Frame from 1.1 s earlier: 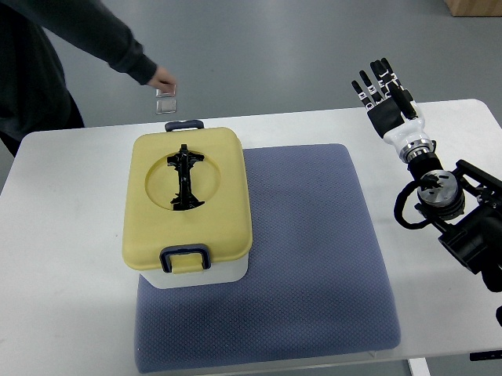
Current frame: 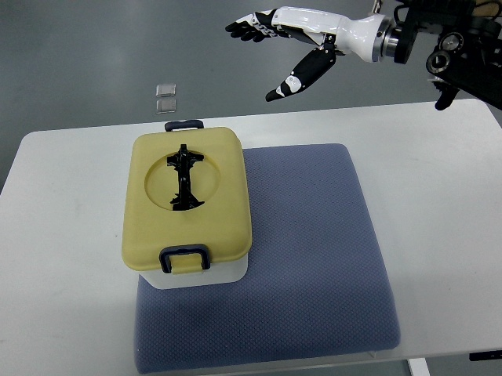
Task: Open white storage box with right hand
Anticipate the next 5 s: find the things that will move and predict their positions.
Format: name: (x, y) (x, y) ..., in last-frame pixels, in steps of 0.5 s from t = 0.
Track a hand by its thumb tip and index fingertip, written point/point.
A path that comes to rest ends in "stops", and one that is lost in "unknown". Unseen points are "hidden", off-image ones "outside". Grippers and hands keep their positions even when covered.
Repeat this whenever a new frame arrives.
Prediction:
yellow lid with black handle: (187, 197) (187, 197) (187, 197) (186, 195) (184, 193) (183, 190) (215, 140) (322, 136) (345, 171) (335, 201) (321, 215)
white and black robot hand: (267, 98)/(227, 29) (239, 135)/(173, 90) (219, 164)/(153, 122) (207, 161)/(151, 133) (194, 159)/(149, 143) (182, 157)/(147, 153) (220, 102)/(182, 98) (327, 101)/(293, 95) (352, 142)/(322, 137) (347, 175)/(313, 163) (334, 195)/(283, 164)

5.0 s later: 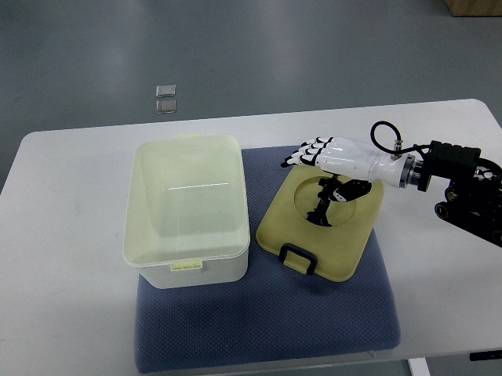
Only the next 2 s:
white and black robot hand: (334, 195)/(282, 164) (357, 165)/(316, 114) (382, 126)/(351, 82) (406, 87)/(385, 50) (421, 63)/(406, 31)

